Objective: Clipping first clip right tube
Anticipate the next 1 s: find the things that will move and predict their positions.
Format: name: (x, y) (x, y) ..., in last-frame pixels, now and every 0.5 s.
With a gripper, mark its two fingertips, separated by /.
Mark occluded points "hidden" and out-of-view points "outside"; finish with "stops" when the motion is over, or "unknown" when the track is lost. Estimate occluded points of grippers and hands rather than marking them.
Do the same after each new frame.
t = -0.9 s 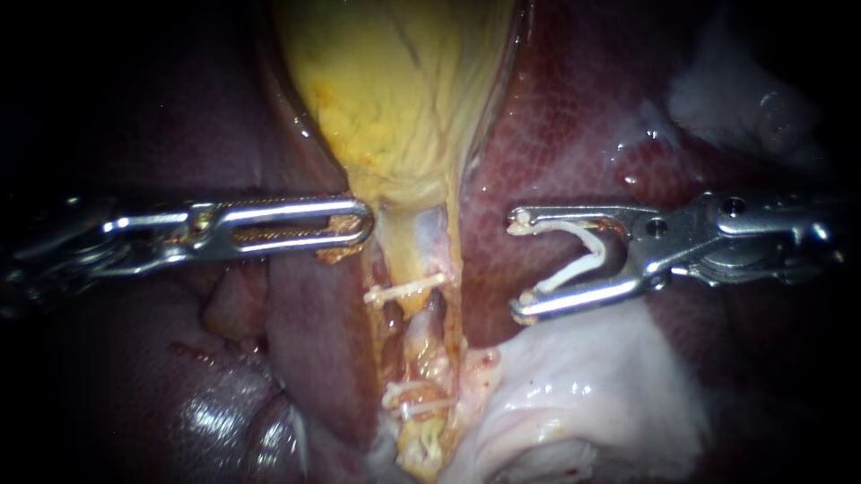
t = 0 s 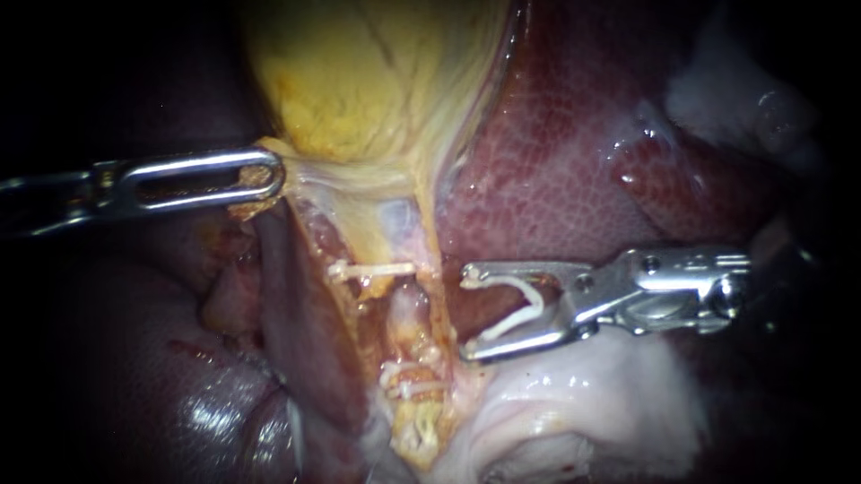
white surgical clip: (504, 307) (457, 320) (452, 370)
right gripper: (464, 273)/(461, 352) (425, 290)/(420, 359) (418, 343)/(412, 407)

